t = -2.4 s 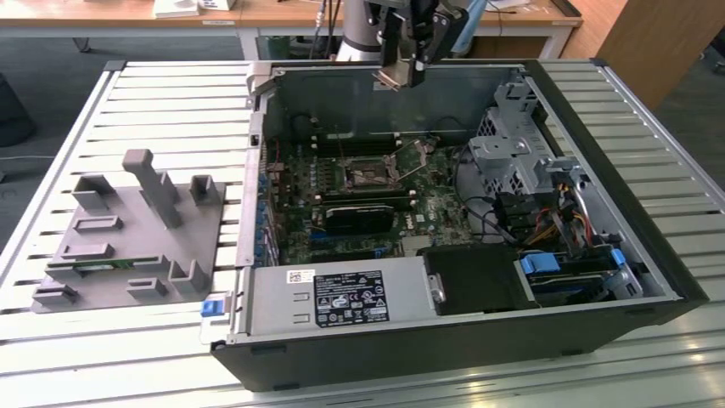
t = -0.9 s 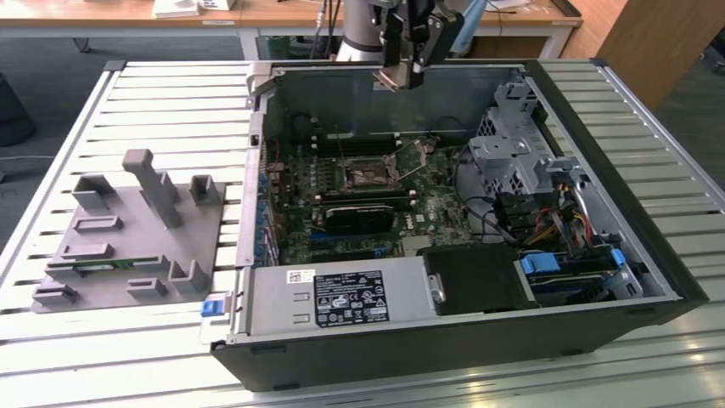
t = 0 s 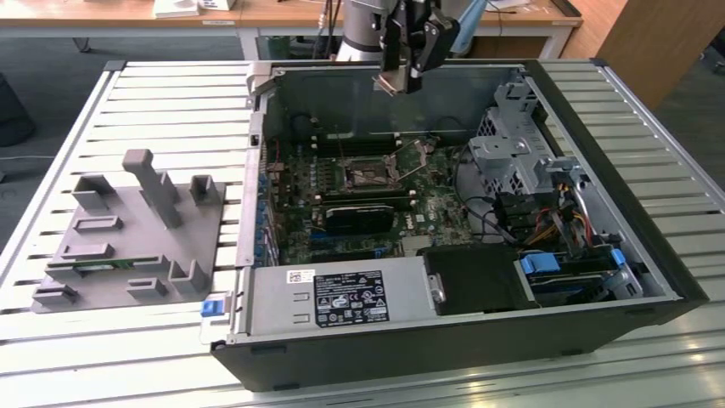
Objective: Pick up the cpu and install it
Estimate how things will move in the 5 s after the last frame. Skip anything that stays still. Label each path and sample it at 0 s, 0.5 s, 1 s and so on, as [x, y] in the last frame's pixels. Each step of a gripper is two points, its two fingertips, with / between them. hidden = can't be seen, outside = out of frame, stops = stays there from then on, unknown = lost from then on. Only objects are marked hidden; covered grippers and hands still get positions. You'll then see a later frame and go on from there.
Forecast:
cpu chip in plastic holder: [393, 79] [391, 82] [388, 84] [385, 86] [383, 88] [383, 90] [383, 91] [383, 92] [383, 95] [382, 100] [382, 105]
gripper: [410, 100]/[391, 81] [408, 103]/[391, 83] [399, 104]/[383, 85] [397, 107]/[383, 87] [396, 110]/[385, 90] [395, 112]/[386, 91] [394, 113]/[387, 92] [393, 114]/[388, 93] [393, 117]/[388, 96] [392, 121]/[387, 101] [391, 127]/[386, 106]

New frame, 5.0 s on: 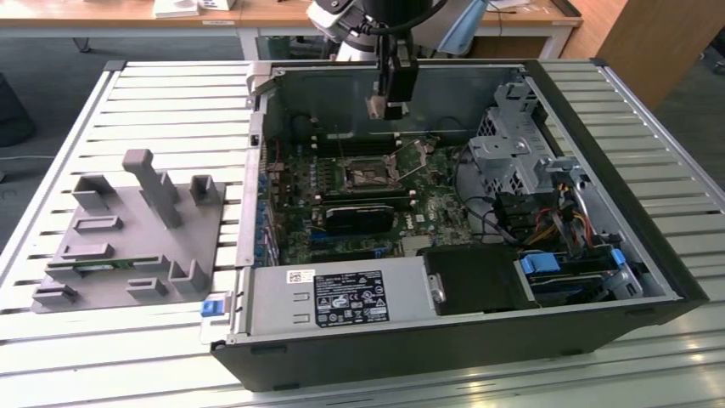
cpu chip in plastic holder: [382, 105] [381, 107] [381, 108] [381, 109] [381, 110] [381, 112] [381, 113] [381, 117] [380, 120] stops
gripper: [391, 127]/[386, 106] [391, 129]/[386, 109] [391, 130]/[386, 110] [391, 131]/[386, 110] [391, 131]/[386, 111] [391, 132]/[386, 112] [391, 134]/[386, 114] [391, 137]/[385, 116] [390, 140]/[385, 119] stops

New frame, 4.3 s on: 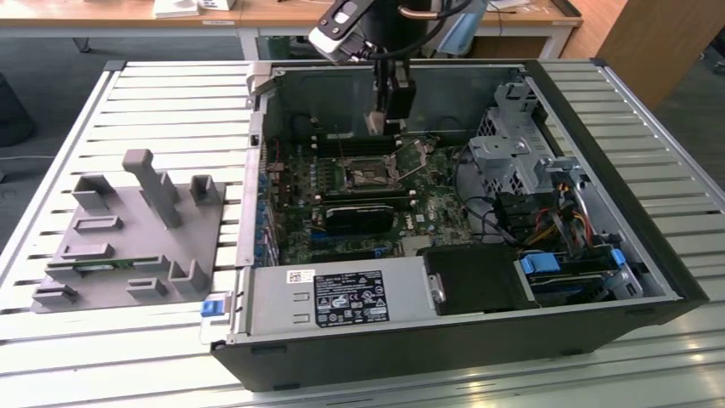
cpu chip in plastic holder: [379, 122] [379, 124] [379, 125] [379, 126] [378, 127] [378, 128] [377, 129] [377, 129] [376, 131] stops
gripper: [390, 142]/[384, 121] [391, 143]/[383, 123] [391, 144]/[383, 124] [390, 145]/[383, 124] [390, 145]/[383, 125] [389, 147]/[382, 127] [389, 148]/[382, 128] [388, 147]/[381, 127] [386, 148]/[380, 129] [385, 152]/[380, 133] [384, 154]/[379, 135]

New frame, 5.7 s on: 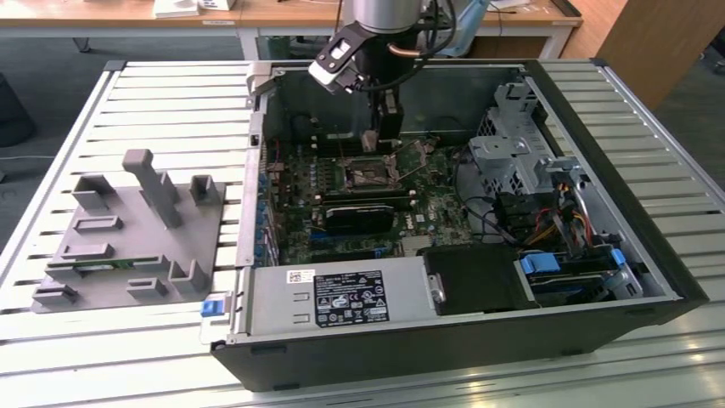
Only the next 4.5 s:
cpu chip in plastic holder: [373, 141] [372, 143] [372, 145] [371, 147] [371, 148] [370, 150] [370, 152] [370, 153] stops
gripper: [383, 158]/[378, 139] [382, 162]/[377, 142] [382, 163]/[377, 144] [382, 164]/[377, 145] [381, 166]/[377, 147] [381, 167]/[377, 148] [381, 169]/[377, 150] [381, 170]/[377, 151] [381, 173]/[376, 154] [380, 176]/[376, 157]

